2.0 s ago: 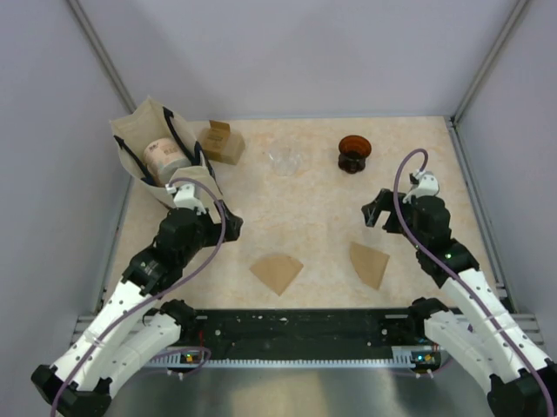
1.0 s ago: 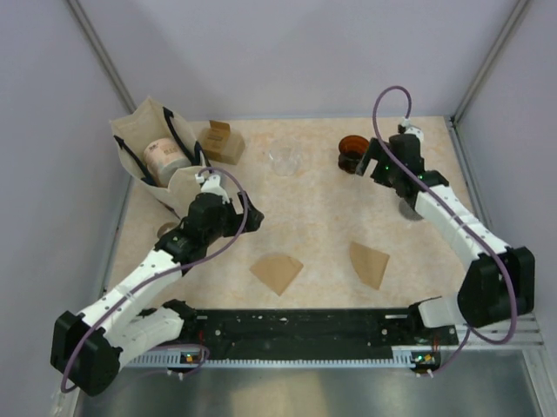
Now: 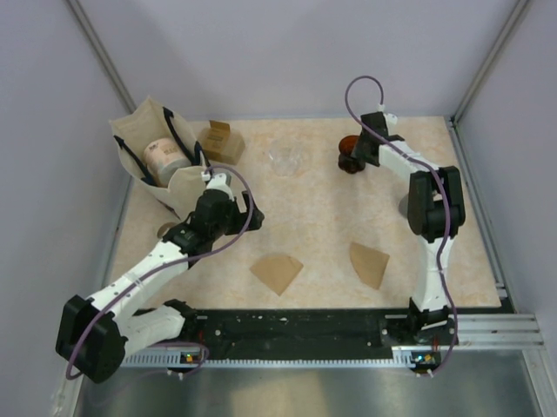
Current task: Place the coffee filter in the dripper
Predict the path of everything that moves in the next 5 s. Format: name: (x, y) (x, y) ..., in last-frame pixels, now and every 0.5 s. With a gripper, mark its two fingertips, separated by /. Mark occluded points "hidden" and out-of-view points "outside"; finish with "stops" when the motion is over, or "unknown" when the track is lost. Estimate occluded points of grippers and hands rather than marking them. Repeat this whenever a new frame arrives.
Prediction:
amber coffee dripper: (353, 154) (349, 153) (395, 149) (429, 168) (433, 175) stops
robot's left gripper: (235, 220)/(262, 215) (239, 219)/(266, 213) (242, 216)/(268, 211) (240, 214)/(267, 210) (240, 214)/(266, 210) (240, 214)/(266, 210) (240, 214)/(267, 210) (242, 214)/(268, 211) (246, 216)/(271, 213) (247, 222)/(272, 219) (248, 230)/(272, 227)
robot's right gripper: (359, 156)/(370, 160) (360, 153)/(362, 153) (395, 150)/(396, 151) (450, 186)/(451, 187) (444, 180)/(445, 181) (442, 183)/(443, 184) (443, 180)/(447, 186) (438, 175)/(453, 193) (440, 167)/(464, 190) (354, 204)/(389, 206) (348, 270)/(373, 265)

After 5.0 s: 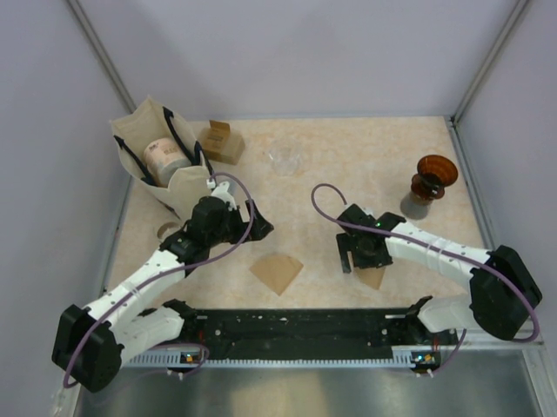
brown paper coffee filter: (369, 263) (370, 264) (372, 265) (369, 266) (364, 266) (352, 266) (352, 266) (351, 264) (341, 255) (321, 241) (304, 230)
robot's left gripper: (248, 230)/(272, 227) (249, 231)/(273, 228) (249, 232)/(273, 229) (249, 232)/(273, 229) (251, 234)/(275, 230) (286, 241)/(304, 240) (293, 244)/(313, 243) (284, 247)/(307, 246) (282, 247)/(305, 246) (290, 240)/(307, 244) (287, 235)/(296, 243)
robot's right gripper: (349, 270)/(375, 266) (353, 264)/(364, 262) (356, 264)/(358, 264) (355, 263)/(355, 263) (354, 258)/(354, 258) (345, 252)/(345, 252) (335, 265)/(362, 264) (340, 273)/(363, 268) (347, 268)/(349, 268) (324, 248)/(326, 248) (304, 237)/(305, 236)

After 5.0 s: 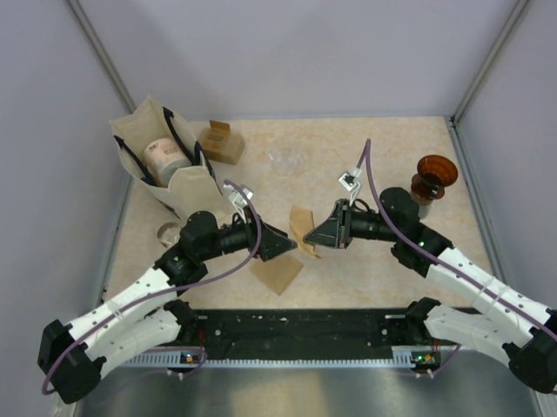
brown paper coffee filter: (303, 230) (302, 229) (302, 231) (300, 230) (298, 228) (296, 228) (296, 228) (293, 227) (300, 225) (305, 225) (312, 223)
robot's left gripper: (287, 235)/(297, 243) (290, 235)/(295, 241) (288, 236)/(293, 242) (297, 238)/(297, 238) (291, 235)/(291, 235) (290, 236)/(290, 236) (291, 235)/(291, 235) (291, 234)/(291, 234) (285, 235)/(285, 235) (285, 237)/(285, 237) (283, 237)/(305, 233)
robot's right gripper: (304, 237)/(305, 236) (303, 239)/(304, 238) (303, 241)/(304, 240) (302, 241)/(303, 240) (302, 242)/(311, 237) (306, 236)/(316, 228) (295, 241)/(300, 237) (298, 235)/(298, 235) (316, 223)/(316, 223) (326, 221)/(326, 221) (319, 224)/(320, 224)

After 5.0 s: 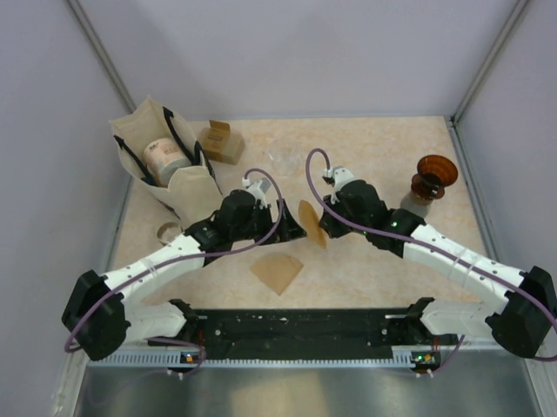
brown paper coffee filter: (312, 223) (307, 222) (299, 225) (305, 231) (308, 235) (307, 235) (309, 217) (329, 169) hidden hidden (438, 169)
robot's left gripper: (283, 237)/(305, 233) (291, 232)/(312, 225) (282, 231)/(297, 226) (288, 230)/(289, 230) (278, 233)/(293, 229) (256, 241)/(280, 230) (246, 237)/(271, 226) (245, 235)/(270, 225) (247, 232)/(272, 222) (254, 225)/(278, 217) (252, 225)/(277, 217)
robot's right gripper: (319, 224)/(319, 223) (311, 223)/(311, 223) (317, 221)/(318, 221) (317, 222)/(318, 221) (317, 238)/(339, 238) (305, 232)/(320, 237) (305, 220)/(305, 220) (358, 155)/(359, 155) (434, 153)/(434, 153) (439, 159)/(439, 159) (436, 169)/(436, 169)

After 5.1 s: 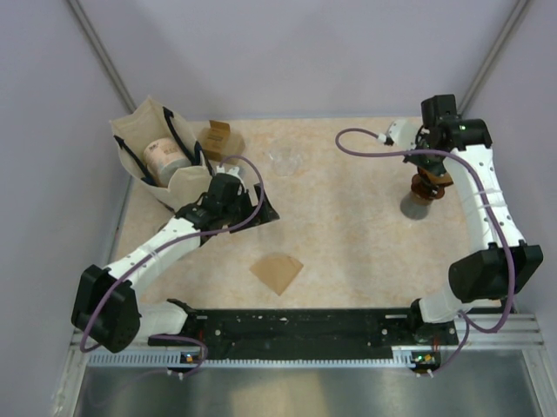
robot's right gripper: (436, 170)/(436, 169) (434, 173)/(434, 173) (432, 174)/(433, 172) (424, 178)/(437, 156) (427, 148)/(463, 126) (460, 140)/(478, 139) (443, 159)/(448, 159) (433, 170)/(438, 170) (430, 174)/(435, 174) (429, 178)/(434, 178) (424, 180)/(428, 180)

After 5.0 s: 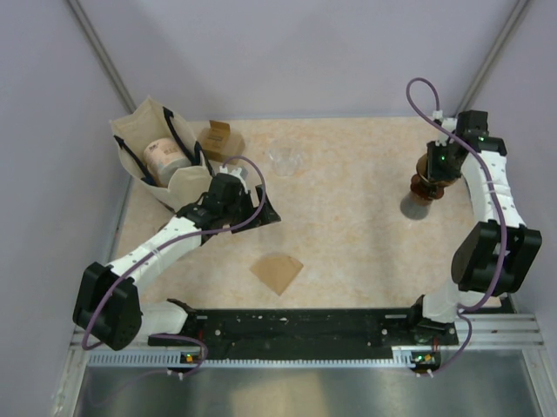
robot's left gripper: (255, 225)/(279, 218) (255, 225)/(279, 218) (256, 225)/(279, 219) (256, 226)/(280, 219) (257, 226)/(280, 219) (259, 225)/(282, 219) (256, 222)/(280, 216) (238, 226)/(264, 219) (228, 229)/(255, 221) stops
robot's right gripper: (424, 180)/(428, 180) (423, 179)/(429, 180) (423, 174)/(435, 175) (423, 170)/(441, 170) (422, 168)/(444, 168) (422, 159)/(447, 158) (386, 136)/(419, 127) (304, 160)/(331, 154) (291, 146)/(310, 147) (293, 151)/(295, 151) (289, 152)/(291, 152)

